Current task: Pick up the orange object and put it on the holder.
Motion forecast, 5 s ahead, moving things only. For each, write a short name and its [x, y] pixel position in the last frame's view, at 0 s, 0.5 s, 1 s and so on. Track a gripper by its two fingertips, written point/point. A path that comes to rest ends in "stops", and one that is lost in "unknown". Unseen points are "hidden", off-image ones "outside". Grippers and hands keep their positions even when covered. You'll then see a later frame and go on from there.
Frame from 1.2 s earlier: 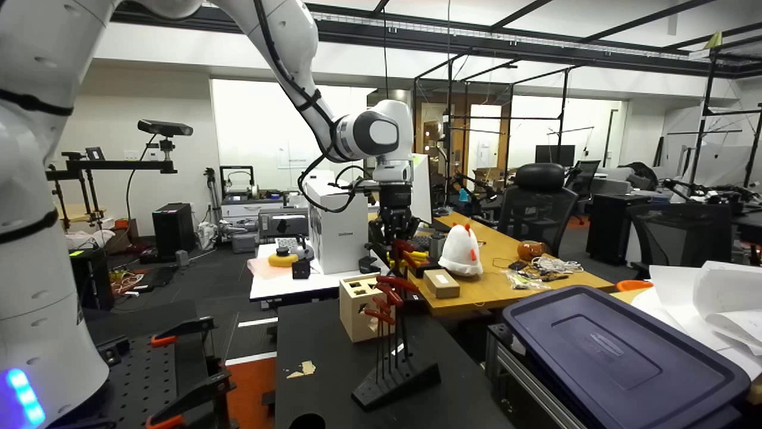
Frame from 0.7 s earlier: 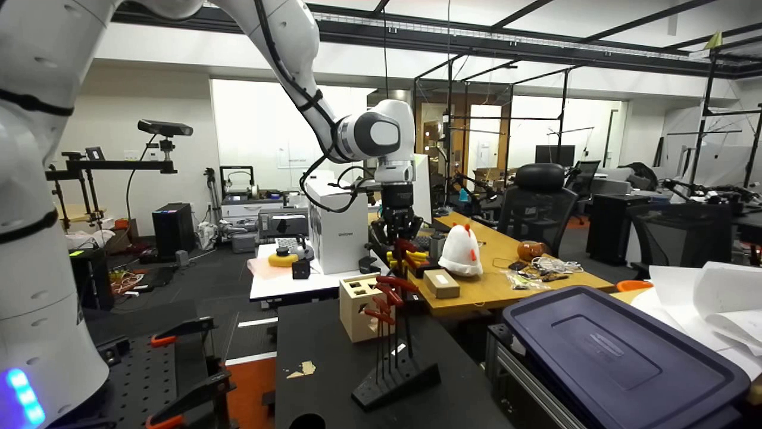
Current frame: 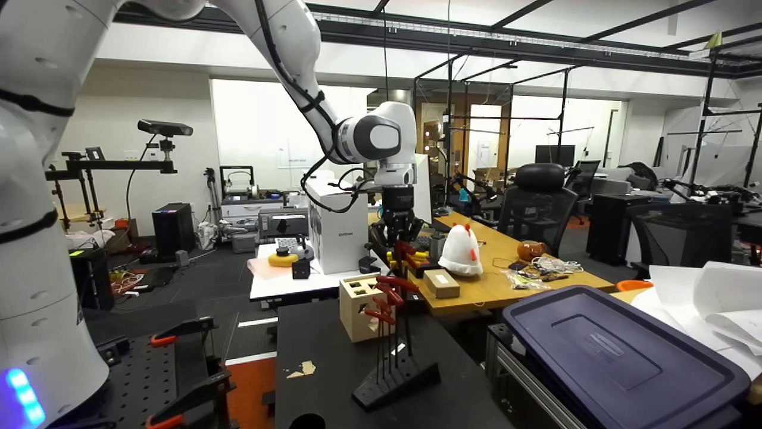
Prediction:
red T-handle hex key: [406, 275] [407, 278] [408, 279] [408, 281] [408, 281] [409, 282] [412, 283] stops
gripper: [397, 261]/[403, 259] [398, 263]/[404, 262] [400, 265]/[406, 264] [401, 267]/[407, 266] [401, 267]/[407, 266] [401, 267]/[407, 266] [404, 269]/[410, 267] [407, 274]/[412, 273] [409, 276]/[414, 275] [399, 285]/[414, 281] [398, 281]/[422, 274]

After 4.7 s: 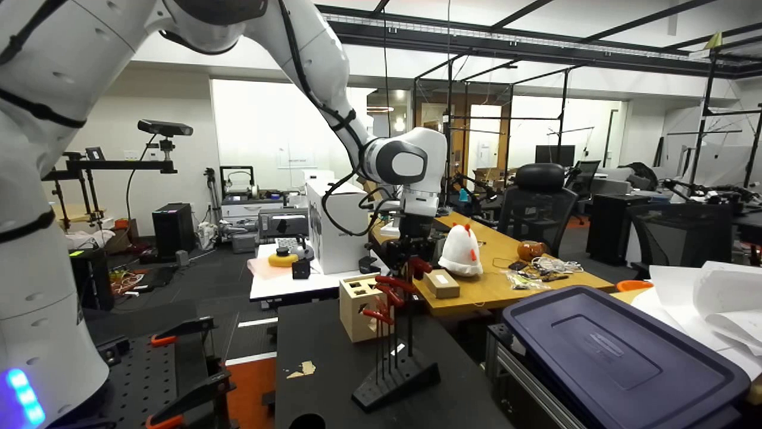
gripper: [398, 284]/[417, 279] [396, 276]/[419, 269] [392, 237]/[412, 232] [392, 203]/[412, 199] [391, 190]/[409, 187] [358, 175]/[378, 175] [316, 178]/[332, 179] [318, 181]/[333, 182] [344, 166]/[349, 168] [333, 159]/[332, 152] [296, 165]/[294, 159]

